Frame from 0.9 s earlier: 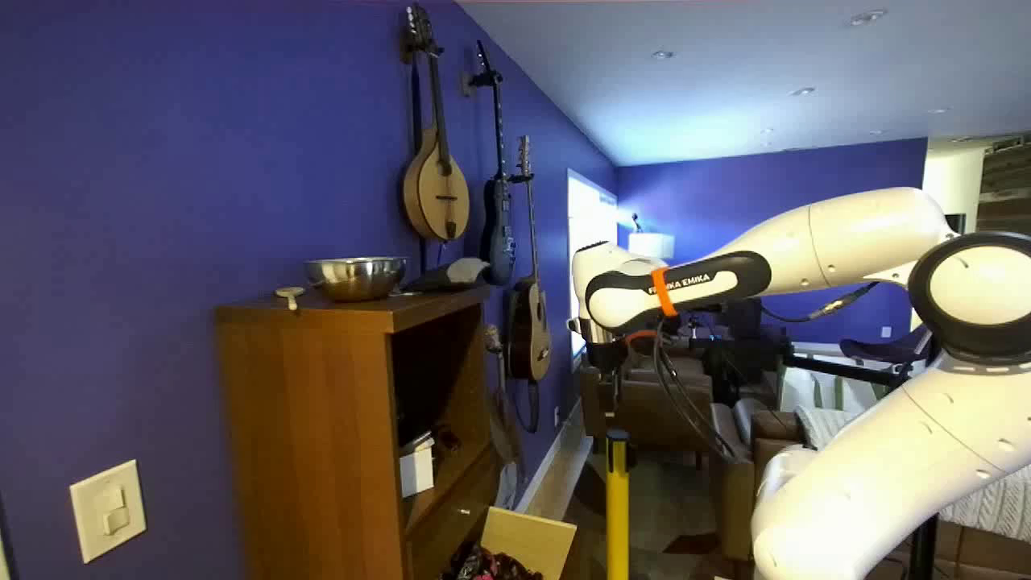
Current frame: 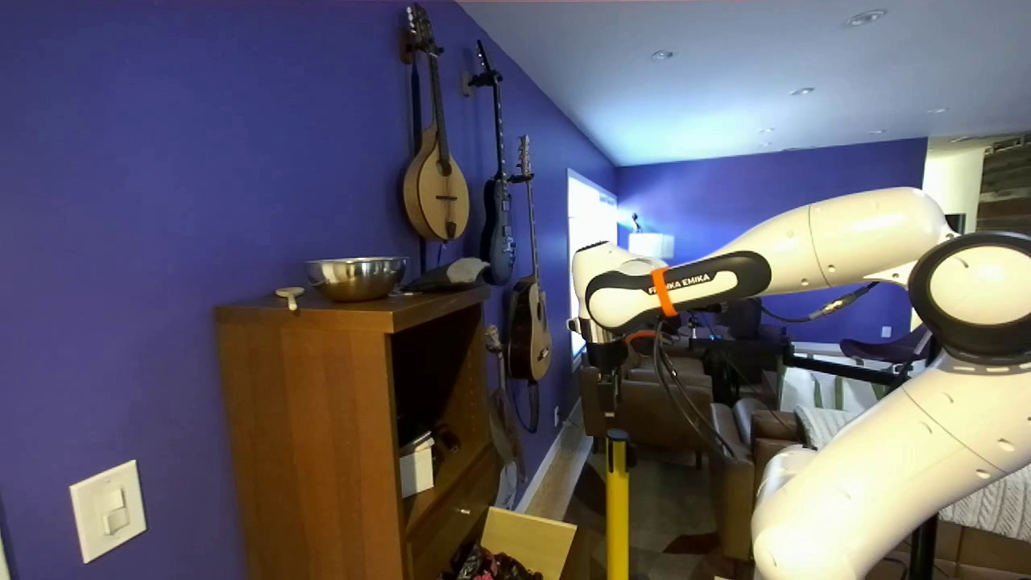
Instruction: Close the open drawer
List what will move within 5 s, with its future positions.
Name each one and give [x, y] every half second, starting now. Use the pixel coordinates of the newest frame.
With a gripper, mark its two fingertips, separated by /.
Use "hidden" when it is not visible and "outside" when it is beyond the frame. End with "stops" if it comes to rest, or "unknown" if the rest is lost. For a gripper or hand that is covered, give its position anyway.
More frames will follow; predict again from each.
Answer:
wooden drawer: [509, 564] [509, 564] [509, 564] [509, 564] [509, 564] [509, 564] [509, 564] [503, 563] [490, 561] [471, 557] [467, 556]
gripper: [618, 402]/[613, 424] [618, 402]/[613, 424] [612, 417]/[609, 441] [601, 473]/[590, 503] [604, 488]/[588, 517] [601, 535]/[583, 565] [600, 558]/outside [600, 562]/outside [567, 566]/outside [508, 547]/[485, 576] [546, 561]/outside

